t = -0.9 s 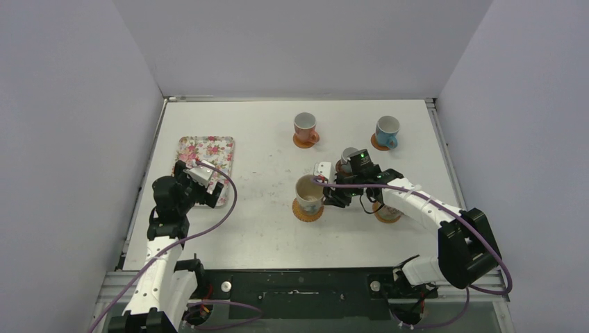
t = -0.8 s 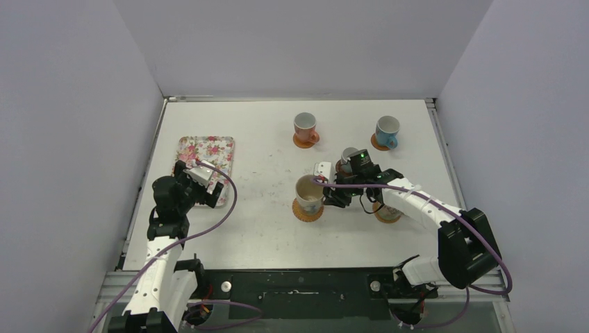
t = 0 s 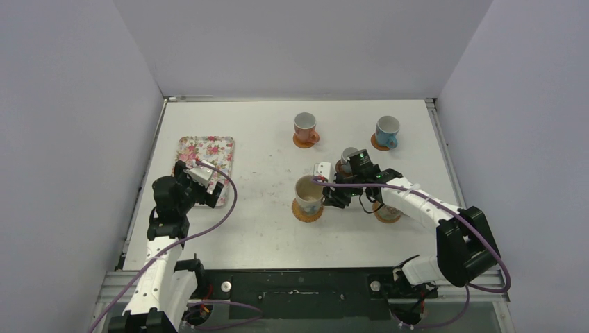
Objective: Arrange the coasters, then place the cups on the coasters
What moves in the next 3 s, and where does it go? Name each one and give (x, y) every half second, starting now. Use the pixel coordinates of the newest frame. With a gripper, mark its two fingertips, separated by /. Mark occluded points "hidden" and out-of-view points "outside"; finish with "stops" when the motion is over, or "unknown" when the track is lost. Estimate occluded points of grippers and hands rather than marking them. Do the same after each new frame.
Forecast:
robot's left gripper: (195, 170)/(220, 184) (195, 170)/(220, 184) (195, 170)/(220, 184) (196, 170)/(221, 185) (197, 170)/(222, 185) (181, 166)/(213, 179) unknown
robot's right gripper: (323, 202)/(324, 198) (321, 209)/(323, 187) (329, 202)/(334, 174) (376, 174)/(405, 150) (408, 188)/(446, 175) (413, 200)/(453, 188) unknown

